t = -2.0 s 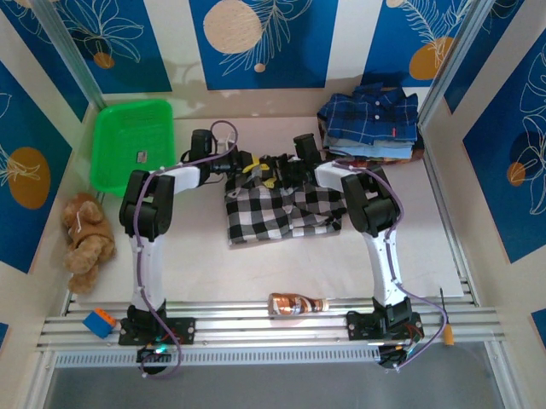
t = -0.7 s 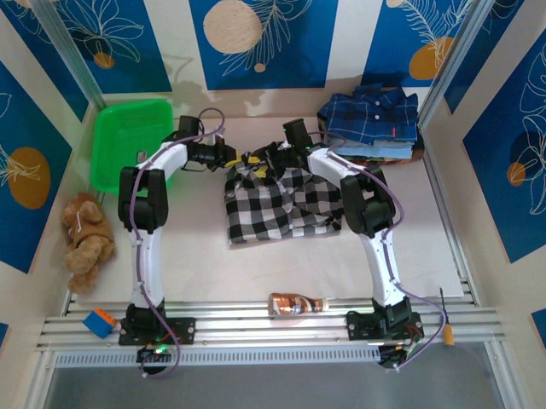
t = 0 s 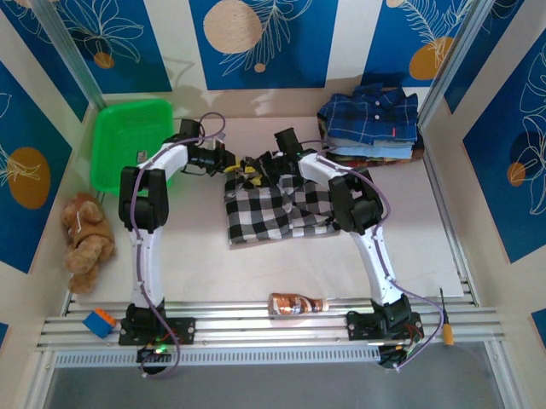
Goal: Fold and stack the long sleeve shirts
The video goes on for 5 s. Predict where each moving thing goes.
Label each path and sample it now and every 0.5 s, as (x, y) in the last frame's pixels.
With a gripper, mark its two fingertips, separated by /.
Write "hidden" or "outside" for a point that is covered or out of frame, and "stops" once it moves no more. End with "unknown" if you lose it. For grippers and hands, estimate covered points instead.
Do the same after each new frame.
black and white checkered shirt: (284, 202) (284, 203) (286, 202) (288, 202) (290, 203) (293, 204) stops
robot's left gripper: (239, 166)/(239, 166) (237, 173)/(241, 169) (224, 166)/(231, 158) (235, 175)/(239, 171) (233, 183)/(241, 178) (231, 184)/(240, 180) stops
robot's right gripper: (246, 172)/(250, 179) (248, 176)/(248, 176) (255, 172)/(255, 173) (262, 181)/(262, 181) (263, 180)/(263, 181) (268, 180)/(269, 181) (272, 181)/(272, 181) (280, 185)/(280, 186) (285, 191)/(294, 198) (282, 157)/(293, 164) (277, 167)/(287, 171)

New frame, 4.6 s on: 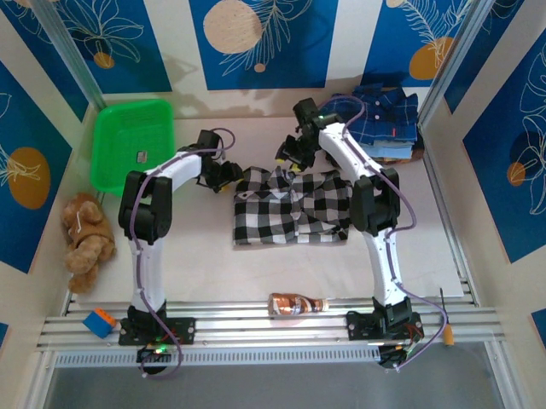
black and white checkered shirt: (295, 206) (295, 206) (295, 206) (296, 206) (296, 205) (296, 205) (296, 205) (284, 204) (248, 205) (220, 207) (226, 214)
robot's left gripper: (229, 187)/(241, 180) (229, 186)/(242, 179) (228, 187)/(241, 181) (227, 187)/(241, 181) (221, 191)/(239, 182) (231, 205)/(246, 194) (243, 204)/(253, 196) (239, 190)/(242, 189) (204, 174)/(206, 175) (204, 169)/(206, 170) (239, 198)/(241, 200)
robot's right gripper: (280, 162)/(290, 167) (277, 169)/(286, 172) (284, 172)/(284, 172) (293, 171)/(294, 171) (294, 167)/(306, 172) (287, 187)/(292, 189) (288, 196)/(291, 198) (281, 203)/(282, 203) (254, 204)/(258, 207) (299, 178)/(306, 186) (304, 186)/(312, 193)

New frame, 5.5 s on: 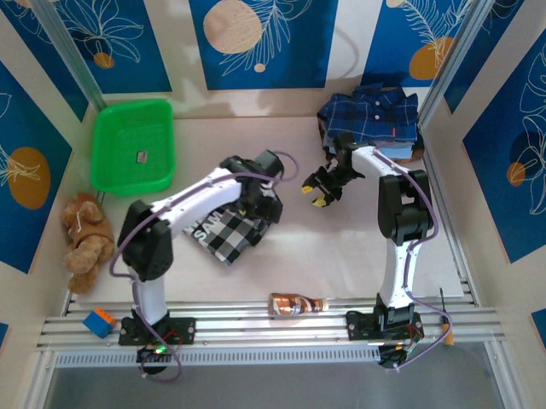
black and white checkered shirt: (232, 220) (230, 221) (229, 222) (228, 222) (233, 222) (272, 215) (312, 209) (333, 212) (317, 221) (316, 213) (363, 200)
robot's left gripper: (246, 212)/(271, 219) (222, 198)/(244, 188) (224, 209)/(245, 198) (225, 210)/(245, 198) (225, 209)/(245, 198) (221, 194)/(244, 180) (193, 164)/(216, 149) (194, 157)/(216, 143) (195, 172)/(217, 157) (200, 177)/(220, 162) (212, 177)/(231, 162)
robot's right gripper: (303, 193)/(313, 202) (263, 213)/(277, 222) (256, 224)/(275, 232) (242, 224)/(266, 233) (243, 227)/(264, 236) (258, 218)/(259, 219) (292, 194)/(294, 195) (347, 187)/(349, 186) (286, 207)/(288, 206) (309, 192)/(311, 191) (382, 175)/(384, 174)

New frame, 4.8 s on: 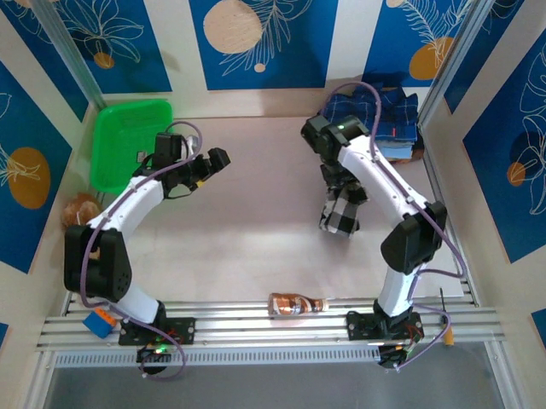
black and white checkered shirt: (343, 203) (394, 197) (338, 215) (292, 225) (294, 219) (295, 212) (288, 207) (272, 202) (256, 197) stops
robot's left gripper: (210, 177)/(229, 162) (214, 172)/(233, 158) (212, 186)/(232, 172) (195, 188)/(216, 171) (221, 201)/(238, 188) (253, 209)/(261, 205) (262, 176)/(270, 173) (260, 164)/(271, 161) (221, 120)/(239, 107) (216, 209)/(238, 197) (222, 194)/(243, 185)
robot's right gripper: (350, 181)/(353, 180) (396, 170)/(399, 169) (296, 213)/(297, 212) (259, 228)/(274, 222) (283, 202)/(292, 204) (319, 225)/(320, 225) (278, 229)/(279, 230) (230, 213)/(234, 221) (255, 160)/(266, 180) (281, 176)/(298, 180) (285, 185)/(300, 187)

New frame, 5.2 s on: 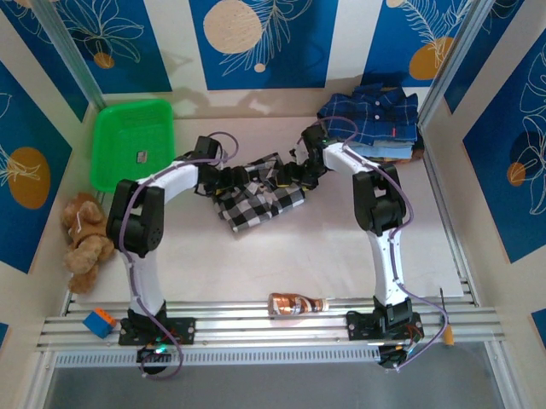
black and white checkered shirt: (257, 192) (256, 188) (271, 170) (309, 129) (331, 116) (353, 106) (372, 100) (380, 106) stops
robot's left gripper: (224, 190)/(245, 182) (227, 185)/(248, 179) (225, 166)/(248, 157) (213, 105)/(236, 96) (204, 99)/(229, 92) (201, 101)/(227, 93) (195, 111)/(223, 105) (179, 126)/(207, 118) (155, 160)/(183, 147) (158, 208)/(186, 200) (163, 201)/(193, 203)
robot's right gripper: (279, 185)/(294, 188) (277, 184)/(289, 185) (291, 177)/(292, 177) (313, 113)/(314, 113) (316, 80)/(317, 79) (364, 69)/(365, 69) (400, 99)/(402, 99) (403, 107)/(430, 116) (399, 113)/(427, 126) (354, 188)/(381, 193) (357, 194)/(383, 198)

